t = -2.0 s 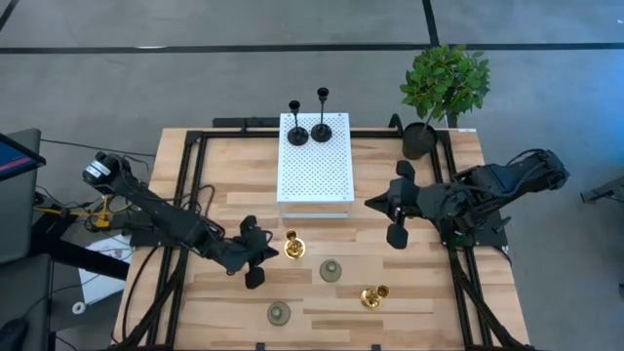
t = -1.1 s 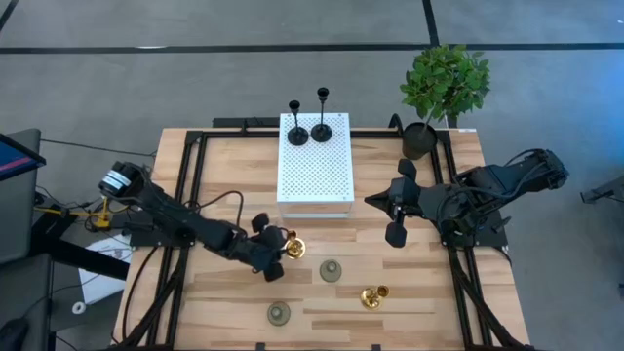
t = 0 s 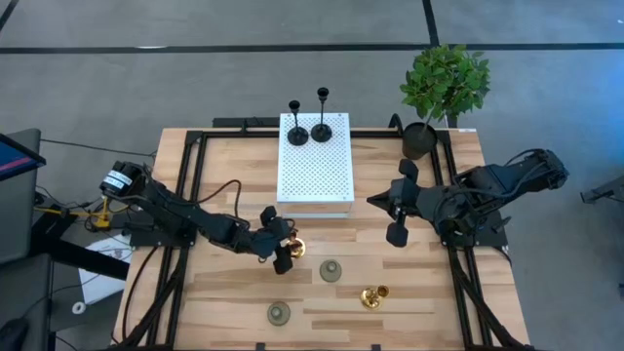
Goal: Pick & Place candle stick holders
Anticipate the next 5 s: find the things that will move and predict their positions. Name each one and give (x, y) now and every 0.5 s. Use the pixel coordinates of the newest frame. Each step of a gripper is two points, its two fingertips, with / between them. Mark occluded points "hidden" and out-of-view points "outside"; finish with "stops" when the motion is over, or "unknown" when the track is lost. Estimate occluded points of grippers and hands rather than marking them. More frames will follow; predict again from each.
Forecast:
short gold candlestick holder: (293, 246) (288, 245) (282, 244) (278, 236) (285, 199) (289, 157) (293, 148) (297, 145) stops
left gripper: (294, 246)/(291, 232) (290, 243)/(287, 232) (286, 239)/(284, 232) (284, 230)/(283, 225) (290, 192)/(289, 188) (294, 150)/(292, 145) (297, 144)/(295, 139) (301, 143)/(298, 138) (302, 143)/(299, 138) stops

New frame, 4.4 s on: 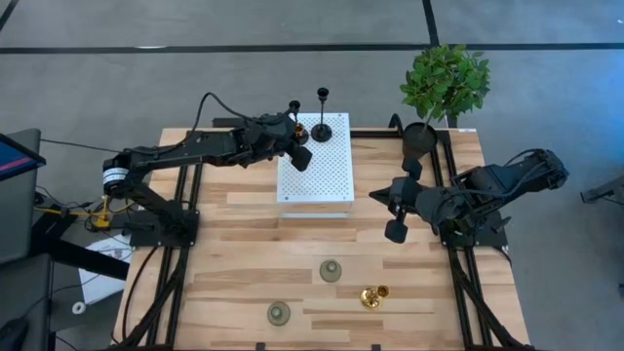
left gripper: (302, 143)/(299, 138) (305, 147)/(300, 137) (307, 150)/(300, 135) (301, 152)/(293, 137) (288, 169)/(283, 159) (282, 199)/(281, 193) (286, 206)/(286, 204) stops
right gripper: (369, 195)/(369, 193) (369, 195)/(369, 193) (369, 195)/(369, 193) (369, 195)/(369, 193) (373, 200)/(373, 198) (393, 222)/(393, 220) (413, 259)/(413, 257) (406, 294)/(407, 292) (401, 310)/(402, 308) (405, 312)/(406, 310) (398, 312)/(400, 309)

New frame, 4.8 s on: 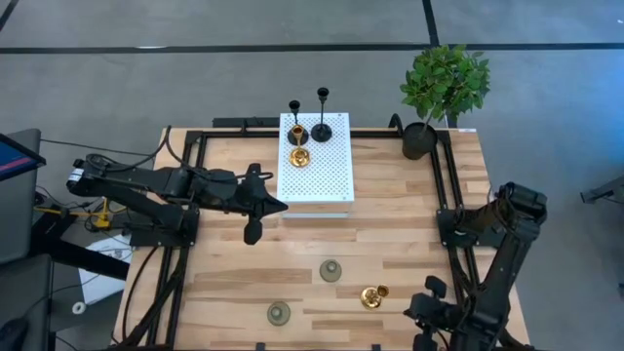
tall gold candlestick holder: (374, 297) (374, 297) (374, 297) (375, 298) (375, 295) (365, 265) (347, 208) (337, 173) (329, 149) (325, 143) (325, 143)
right gripper: (403, 314)/(404, 312) (392, 309)/(395, 303) (382, 304)/(386, 295) (374, 300)/(378, 289) (372, 292)/(374, 288) (361, 260)/(362, 256) (342, 202)/(343, 198) (332, 168)/(333, 163) (324, 144)/(325, 139) (321, 140)/(322, 135) (321, 140)/(322, 135)

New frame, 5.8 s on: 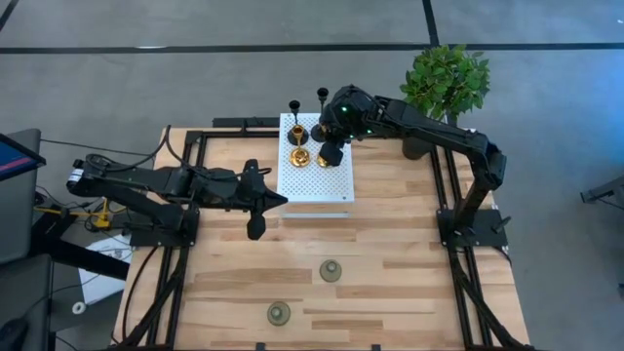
left gripper: (289, 201)/(289, 199) (289, 201)/(289, 199) (289, 201)/(289, 199) (289, 202)/(289, 200) (287, 212)/(287, 210) (283, 225)/(283, 223) stops
right gripper: (322, 140)/(323, 136) (323, 145)/(327, 131) (335, 147)/(342, 132) (366, 175)/(368, 164) (361, 220)/(362, 213) (349, 259)/(349, 249) (339, 263)/(339, 249) (332, 263)/(333, 247) (331, 267)/(333, 251) (331, 274)/(331, 259) (331, 273)/(331, 262)

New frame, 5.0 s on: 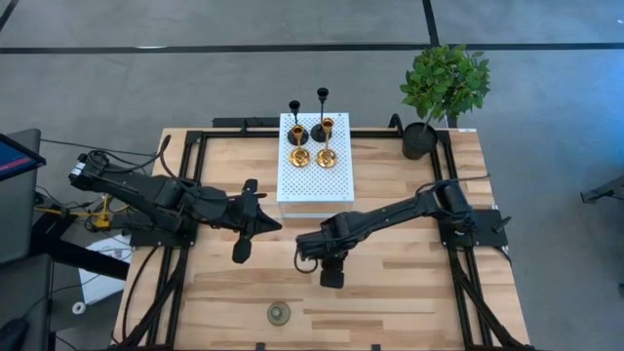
right gripper: (331, 273)/(331, 262) (331, 269)/(332, 259) (331, 265)/(332, 256) (340, 245)/(343, 236) (341, 218)/(344, 210) (334, 193)/(336, 185) (335, 183)/(336, 174) (335, 179)/(336, 170) stops

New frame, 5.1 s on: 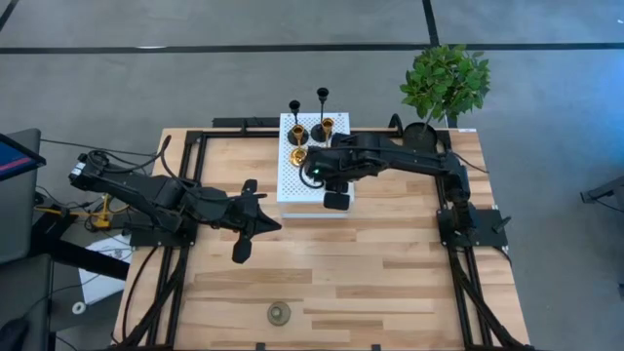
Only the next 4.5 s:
left gripper: (282, 227)/(282, 225) (282, 227)/(282, 225) (276, 231)/(276, 229) (265, 259)/(265, 257) (268, 270)/(269, 268) (276, 292)/(277, 289) (268, 303)/(276, 294) (267, 308)/(278, 297) (270, 312)/(282, 302) (272, 315)/(284, 304)
right gripper: (334, 183)/(336, 166) (344, 186)/(346, 169) (353, 203)/(357, 186) (352, 221)/(359, 206) (355, 231)/(362, 217) (359, 243)/(365, 229) stops

